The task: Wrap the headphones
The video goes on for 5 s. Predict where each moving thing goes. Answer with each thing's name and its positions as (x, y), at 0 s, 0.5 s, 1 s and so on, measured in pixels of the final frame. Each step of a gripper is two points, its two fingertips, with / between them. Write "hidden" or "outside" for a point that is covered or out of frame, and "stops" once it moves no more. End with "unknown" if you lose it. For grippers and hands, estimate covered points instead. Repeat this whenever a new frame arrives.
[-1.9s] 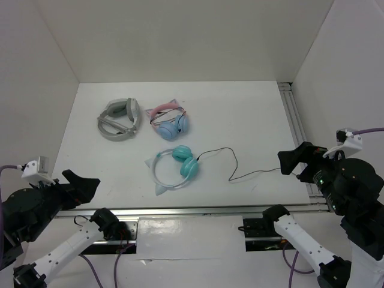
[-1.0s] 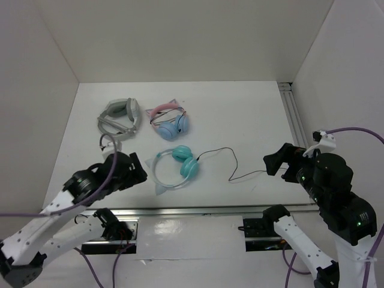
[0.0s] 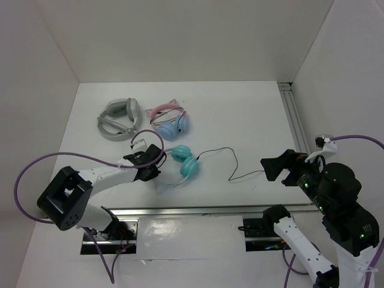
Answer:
teal cat-ear headphones: (174, 168) (162, 167) (129, 152) (130, 138) (133, 123) (135, 110) (133, 110) (133, 113) (150, 131) (182, 166) (190, 185)
thin black headphone cable: (239, 167) (234, 171) (221, 165) (223, 159) (225, 153) (227, 147) (225, 152) (223, 153) (228, 152) (233, 158) (232, 164)
robot's left gripper: (151, 175)/(153, 174) (135, 174)/(135, 173) (98, 155)/(99, 154) (102, 136)/(103, 136) (116, 104)/(117, 104) (106, 112)/(107, 111) (101, 112)/(102, 112) (98, 112)/(99, 112) (131, 133)/(132, 133) (160, 146)/(161, 146) (169, 158)/(170, 159)
robot's right gripper: (261, 156)/(283, 158) (254, 157)/(274, 157) (235, 160)/(248, 149) (229, 123)/(241, 123) (179, 117)/(192, 102) (193, 129)/(209, 118) (199, 138)/(203, 136) (200, 151)/(200, 151) (212, 136)/(212, 136) (220, 136)/(220, 136) (217, 143)/(217, 143)

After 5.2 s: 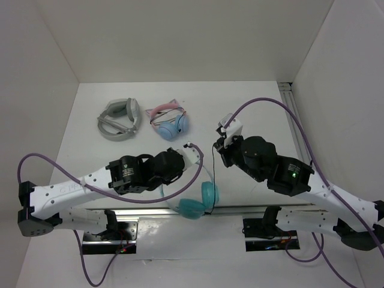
teal cat-ear headphones: (190, 191) (187, 193) (187, 194) (183, 194) (185, 190) (178, 170) (164, 140) (150, 112) (149, 124) (158, 150) (169, 178)
thin black headphone cable: (231, 167) (223, 168) (223, 168) (221, 173) (217, 183) (202, 175) (179, 155) (157, 135) (157, 152) (164, 177) (180, 189)
robot's left gripper: (173, 164)/(174, 165) (172, 166)/(172, 167) (173, 168)/(174, 169) (164, 166)/(165, 167) (173, 165)/(174, 166) (153, 145)/(153, 146) (131, 125)/(132, 125) (115, 117)/(117, 116) (114, 125)/(115, 124) (125, 146)/(126, 146) (146, 162)/(147, 162)
robot's right gripper: (214, 142)/(214, 142) (201, 147)/(201, 147) (202, 146)/(202, 146) (196, 153)/(196, 153) (182, 164)/(186, 159) (180, 170)/(182, 168) (177, 189)/(177, 189) (175, 213)/(175, 213) (164, 236)/(164, 236) (176, 216)/(176, 216) (194, 187)/(194, 187)

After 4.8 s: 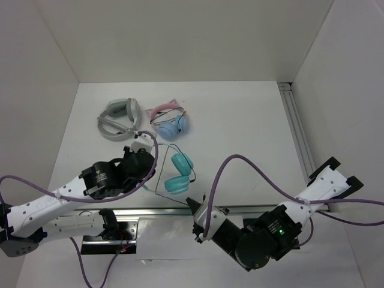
teal cat-ear headphones: (166, 169) (172, 189) (177, 191) (179, 178) (181, 164) (182, 159) (179, 158) (173, 154) (170, 149) (168, 144) (167, 143)
thin black headphone cable: (174, 183) (186, 195) (192, 183) (192, 168) (191, 152) (190, 145) (190, 144) (184, 145) (179, 144) (177, 139) (175, 137)
robot's left gripper: (138, 157)/(139, 157) (151, 166)/(152, 167) (158, 170)/(159, 171) (152, 149)/(153, 150) (148, 139)/(149, 140) (165, 146)/(166, 146) (154, 144)/(155, 144) (145, 138)/(147, 138) (143, 134)/(144, 135) (140, 131)/(141, 132) (137, 130)/(139, 130)
robot's right gripper: (186, 198)/(186, 198) (205, 167)/(205, 167) (216, 136)/(216, 136) (212, 129)/(212, 129) (203, 98)/(203, 98) (198, 96)/(198, 96) (204, 101)/(204, 101) (195, 109)/(198, 107) (182, 132)/(182, 132) (176, 143)/(178, 142) (174, 153)/(176, 151)

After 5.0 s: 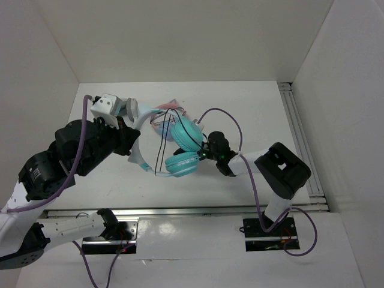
teal cat-ear headphones: (167, 143) (164, 142) (162, 140) (159, 131) (155, 122) (155, 127) (161, 144) (166, 161) (170, 169) (172, 174) (171, 181)
thin black headphone cable: (175, 137) (172, 137) (171, 136) (166, 131) (161, 126) (160, 131) (166, 143) (172, 156) (174, 166) (177, 172) (178, 174)
robot's left gripper: (137, 130)/(138, 130) (134, 129)/(135, 129) (133, 129)/(134, 130) (131, 130)/(132, 130) (123, 120)/(124, 119) (118, 122)/(119, 122) (122, 132)/(123, 132) (138, 150)/(139, 150) (141, 158)/(142, 158) (147, 160)/(148, 161) (149, 163)/(149, 164)
robot's right gripper: (174, 153)/(176, 151) (175, 156)/(177, 153) (176, 161)/(180, 157) (181, 159)/(181, 158) (176, 176)/(177, 176) (166, 197)/(166, 196) (159, 201)/(160, 200) (165, 166)/(166, 165) (180, 146)/(181, 145) (183, 145)/(184, 143) (189, 137)/(195, 130)

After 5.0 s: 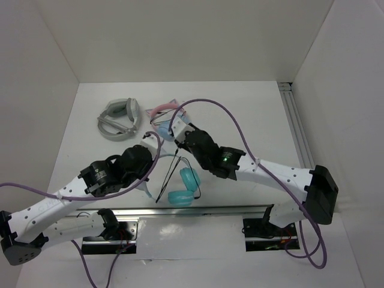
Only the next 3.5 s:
teal cat-ear headphones: (171, 181) (167, 184) (163, 167) (173, 162) (174, 164) stops
thin black headphone cable: (178, 174) (174, 179) (169, 163) (176, 157) (176, 159) stops
robot's left gripper: (149, 163)/(149, 164) (146, 170)/(147, 170) (138, 158)/(139, 158) (150, 158)/(150, 158) (149, 166)/(152, 166) (138, 165)/(156, 159) (117, 140)/(140, 135) (71, 156)/(97, 152)
robot's right gripper: (189, 137)/(195, 130) (192, 131)/(209, 119) (195, 125)/(218, 118) (195, 142)/(217, 134) (198, 151)/(218, 141) (196, 155)/(217, 146) (212, 133)/(238, 128) (234, 142)/(260, 136)

